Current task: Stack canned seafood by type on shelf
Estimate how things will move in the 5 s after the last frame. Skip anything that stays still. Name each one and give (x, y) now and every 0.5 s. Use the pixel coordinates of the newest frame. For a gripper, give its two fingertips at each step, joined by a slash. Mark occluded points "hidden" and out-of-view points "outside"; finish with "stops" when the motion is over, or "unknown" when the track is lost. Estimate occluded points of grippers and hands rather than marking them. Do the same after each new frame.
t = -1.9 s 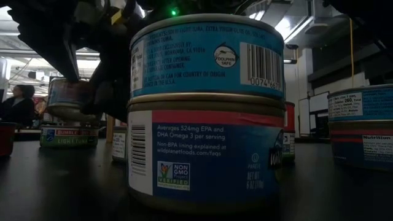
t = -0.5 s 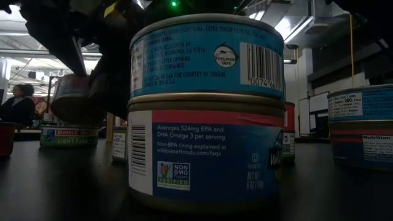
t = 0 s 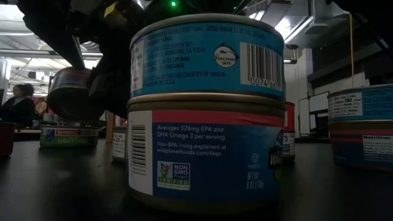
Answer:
blue can with pink stripe: (76, 95) (74, 95) (81, 63) (163, 11) (238, 1) (249, 22) hidden hidden hidden hidden hidden
left gripper: (82, 69)/(94, 103) (82, 67)/(91, 103) (72, 34)/(98, 68) (147, 0)/(169, 21) (224, 0)/(243, 9) (236, 9)/(255, 34) (238, 23)/(256, 44) (239, 37)/(258, 53) (239, 43)/(259, 57) (239, 47)/(260, 60) (238, 36)/(261, 49)

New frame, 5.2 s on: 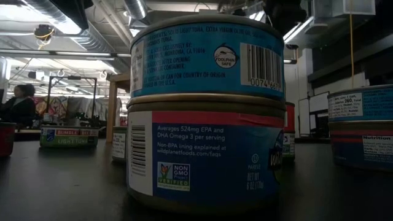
left gripper: (236, 28)/(261, 40) outside outside (157, 117)/(181, 104) (159, 125)/(185, 115) (163, 131)/(191, 122) (163, 131)/(190, 122) (164, 118)/(188, 111) (168, 99)/(190, 93) (170, 77)/(192, 72) (172, 54)/(193, 50)
right gripper: outside outside outside outside (251, 20)/(285, 20) (251, 21)/(286, 18) (250, 21)/(283, 18) (243, 27)/(275, 29) (235, 40)/(266, 46) (231, 45)/(260, 50) (228, 48)/(256, 52)

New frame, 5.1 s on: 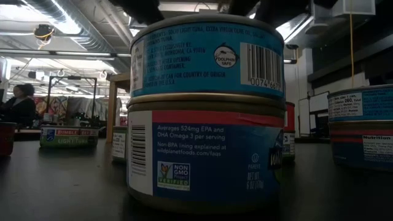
green tuna can: (145, 145) (145, 145) (145, 145) (112, 149) stops
left gripper: (172, 49)/(193, 46) (166, 6)/(196, 3) outside (157, 28)/(178, 18) (146, 75)/(168, 64) (136, 121)/(159, 111) (138, 133)/(161, 124) (146, 127)/(168, 118) (155, 94)/(176, 87) (166, 61)/(188, 58) (173, 49)/(194, 46)
right gripper: (227, 49)/(255, 52) outside outside outside outside outside outside (224, 31)/(249, 37) (222, 50)/(246, 56) (214, 48)/(238, 52) (208, 42)/(232, 45)

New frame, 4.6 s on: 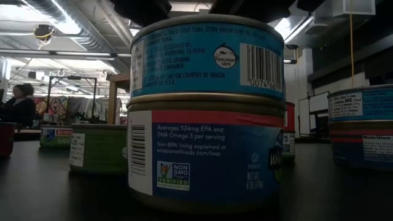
green tuna can: (112, 149) (112, 149) (112, 149) (112, 149) (112, 149) (102, 150) (95, 151) stops
left gripper: (169, 55)/(190, 52) (174, 48)/(195, 44) (177, 44)/(199, 41) (178, 43)/(200, 40) (178, 43)/(200, 40) (171, 47)/(192, 42) (161, 62)/(184, 56) (154, 83)/(178, 77) (144, 107)/(172, 101) (147, 110)/(175, 104) (155, 105)/(180, 99)
right gripper: (212, 46)/(236, 49) (207, 41)/(231, 44) (206, 40)/(230, 43) (206, 40)/(230, 43) (206, 40)/(230, 43) (206, 40)/(230, 43) (206, 42)/(230, 45) (206, 46)/(230, 49) (206, 64)/(230, 68) (209, 74)/(233, 77) (209, 74)/(233, 77)

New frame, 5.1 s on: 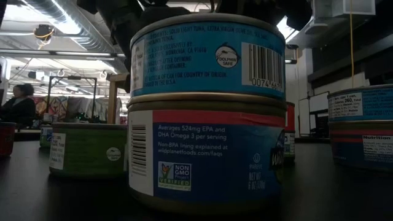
left gripper: (157, 104)/(181, 98) (158, 103)/(183, 97) (159, 94)/(183, 87) (154, 55)/(178, 49) (181, 31)/(206, 28) (157, 34)/(178, 28) (160, 37)/(187, 28) (157, 37)/(187, 28) (157, 37)/(187, 28) (157, 37)/(187, 28) (154, 40)/(185, 31)
right gripper: (209, 74)/(233, 77) (212, 72)/(238, 75) (215, 71)/(243, 74) outside outside outside outside outside outside outside outside

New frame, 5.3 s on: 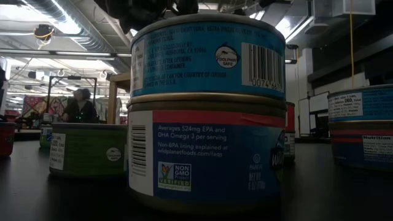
red can: (1, 139) (1, 139) (1, 139) (1, 139) (1, 139) (1, 139) (4, 139) (17, 139) (20, 139) stops
left gripper: (150, 43)/(181, 34) (147, 44)/(175, 36) (136, 32)/(150, 25) outside outside outside (0, 121)/(1, 116) (0, 130)/(6, 126) (0, 132)/(3, 128) (0, 132)/(4, 128) (0, 132)/(0, 128)

